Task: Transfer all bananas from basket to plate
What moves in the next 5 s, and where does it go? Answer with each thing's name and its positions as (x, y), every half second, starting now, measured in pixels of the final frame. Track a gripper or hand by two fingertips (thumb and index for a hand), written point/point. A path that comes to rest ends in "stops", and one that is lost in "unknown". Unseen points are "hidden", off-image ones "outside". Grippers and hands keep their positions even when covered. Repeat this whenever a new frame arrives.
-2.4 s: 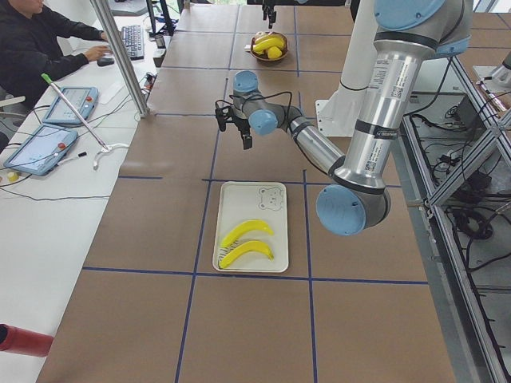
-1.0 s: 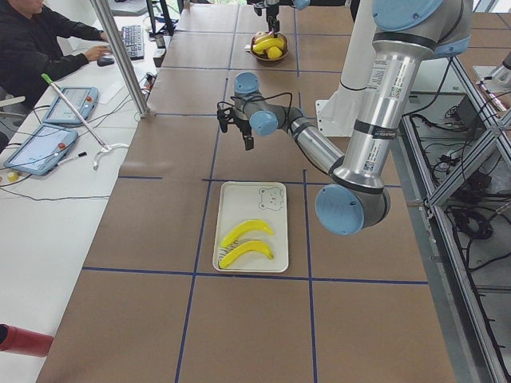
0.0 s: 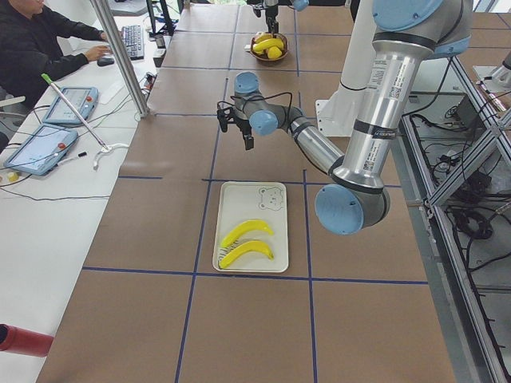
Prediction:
darker yellow banana: (267, 37) (267, 37) (267, 37) (267, 37) (267, 37) (267, 37) (267, 37) (267, 37) (269, 34) (267, 28) (263, 21)
hand on the right: (109, 41)/(114, 37) (109, 41)/(114, 37) (109, 41)/(114, 37) (109, 41)/(114, 37) (109, 41)/(114, 37) (109, 41)/(114, 37) (109, 41)/(114, 37) (109, 41)/(114, 37) (109, 41)/(114, 37) (99, 33)/(104, 30) (84, 21)/(86, 18)
robot's right gripper: (274, 39)/(270, 33) (274, 39)/(270, 34) (275, 39)/(271, 33) (276, 40)/(273, 35) (277, 40)/(274, 36) (277, 41)/(274, 37) (277, 41)/(274, 37) (277, 40)/(275, 38) (277, 39)/(275, 36) (277, 34)/(276, 31) (275, 24)/(274, 22)

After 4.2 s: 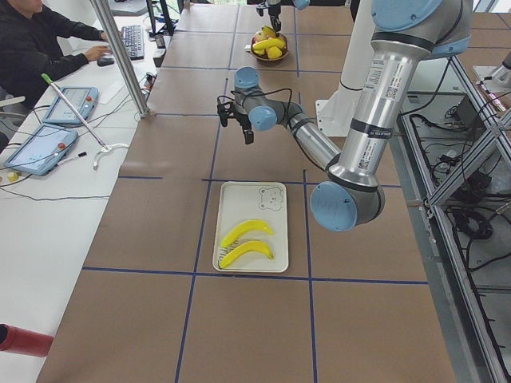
darker yellow banana: (269, 33) (265, 25) (262, 18) (258, 10) (258, 23) (259, 37) (262, 47) (269, 50) (275, 53) (280, 55) (281, 57)
hand on the right: (109, 41)/(114, 37) (93, 28)/(96, 25) (77, 16)/(78, 13) (62, 3)/(61, 1) (60, 3)/(58, 0) stops
robot's left gripper: (248, 144)/(243, 126) (248, 144)/(243, 126) (248, 143)/(243, 126) (247, 138)/(242, 121) (247, 128)/(242, 109) (243, 114)/(239, 94) (245, 107)/(242, 86) (256, 85)/(252, 64) (266, 74)/(262, 52) (270, 68)/(266, 47) (269, 66)/(264, 45)
robot's right gripper: (277, 37)/(276, 35) (277, 30)/(275, 28) (274, 19)/(272, 17) (264, 13)/(263, 12) (253, 25)/(252, 24) (258, 41)/(257, 41) (270, 52)/(270, 52) (279, 59)/(279, 58) (282, 60)/(282, 60) stops

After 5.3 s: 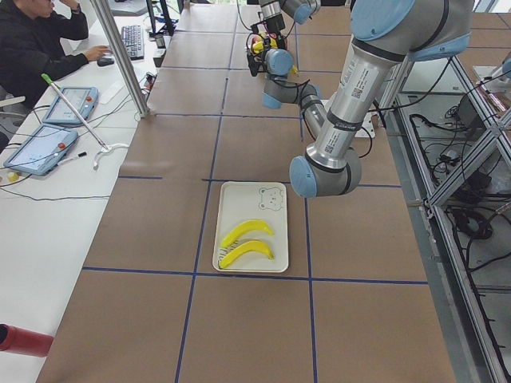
darker yellow banana: (281, 57) (282, 57) (282, 56) (284, 55) (286, 53) (279, 63) (270, 77) (262, 100) (260, 148) (258, 196) (248, 208)
robot's left gripper: (269, 66)/(265, 45) (270, 67)/(266, 46) (272, 65)/(268, 48) (271, 64)/(268, 52) (270, 62)/(268, 53) (269, 64)/(267, 55) (257, 76)/(255, 67) (243, 113)/(240, 104) (243, 169)/(241, 160) (237, 204)/(235, 194) (230, 212)/(228, 202)
robot's right gripper: (285, 63)/(285, 62) (286, 63)/(285, 62) (286, 63)/(286, 62) (287, 62)/(286, 62) (287, 56)/(286, 55) (290, 51)/(287, 51) (287, 40)/(284, 41) (266, 30)/(266, 31) (255, 31)/(256, 28) (252, 30)/(253, 26) (251, 30)/(252, 26)

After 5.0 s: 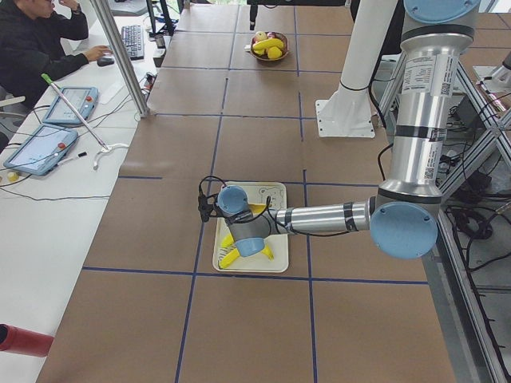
darker yellow banana: (248, 209) (245, 202) (244, 196) (244, 197) stops
bright yellow banana: (268, 44) (268, 44) (268, 44) (268, 44) (268, 44) (268, 44) (268, 43) (268, 43) (265, 33) (262, 23) (252, 27)
robot's left gripper: (230, 212)/(228, 202) (230, 218)/(228, 196) (225, 201)/(221, 178) (217, 181)/(211, 158) (217, 181)/(210, 157) (217, 181)/(211, 158) (217, 181)/(211, 158) (217, 181)/(211, 158) (217, 181)/(211, 158) (216, 177)/(210, 154) (213, 158)/(206, 135)
robot's right gripper: (251, 30)/(252, 26) (251, 30)/(252, 26) (254, 32)/(254, 26) (264, 32)/(263, 25) (273, 38)/(269, 30) (277, 45)/(272, 36) (277, 46)/(273, 38) (276, 44)/(274, 41) (273, 37)/(272, 33) (270, 25)/(268, 22) (258, 26)/(257, 25)

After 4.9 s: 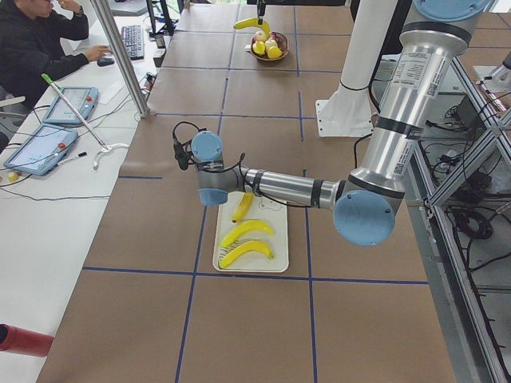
bright yellow banana: (252, 24) (253, 38) (261, 50) (271, 62) (277, 70) (277, 70) (277, 71) (277, 71) (272, 89) (261, 128) (249, 167)
hand on the right: (61, 6)/(57, 1) (60, 6)/(57, 1) (77, 18)/(77, 14) (96, 32)/(100, 28) (109, 41)/(114, 37) stops
robot's left gripper: (213, 163)/(206, 140) (222, 132)/(215, 110) (230, 96)/(221, 76) (243, 83)/(233, 63) (256, 82)/(247, 62) (265, 77)/(257, 58) (266, 74)/(259, 59) (265, 72)/(262, 64) (253, 88)/(249, 80) (238, 135)/(235, 126) (237, 183)/(234, 174)
robot's right gripper: (260, 24)/(259, 24) (259, 37)/(259, 38) (270, 58)/(269, 59) (280, 70)/(279, 71) (279, 70)/(278, 71) (278, 70)/(277, 71) (278, 70)/(277, 70) (279, 64)/(278, 67) (276, 51)/(275, 55) (270, 42)/(271, 46) (263, 40)/(265, 43)

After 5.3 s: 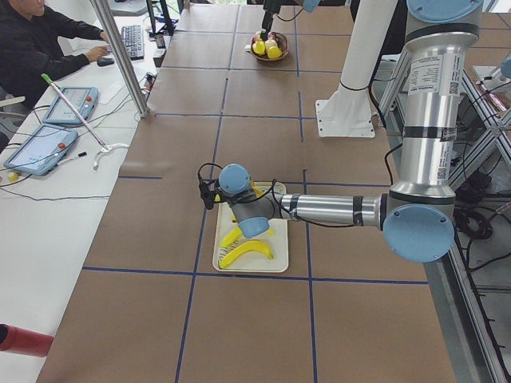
robot's left gripper: (233, 198)/(230, 190) (236, 201)/(233, 193) (241, 207)/(236, 188) (236, 204)/(231, 182) (211, 213)/(209, 188) (182, 253)/(188, 226) (181, 289)/(193, 261) (204, 294)/(211, 263) (219, 280)/(224, 249) (230, 278)/(234, 247) (231, 278)/(234, 248)
robot's right gripper: (261, 39)/(263, 41) (258, 37)/(260, 39) (254, 35)/(257, 37) (246, 32)/(247, 28) (238, 21)/(237, 13) (236, 6)/outside (242, 1)/outside (249, 2)/outside (252, 3)/outside outside outside

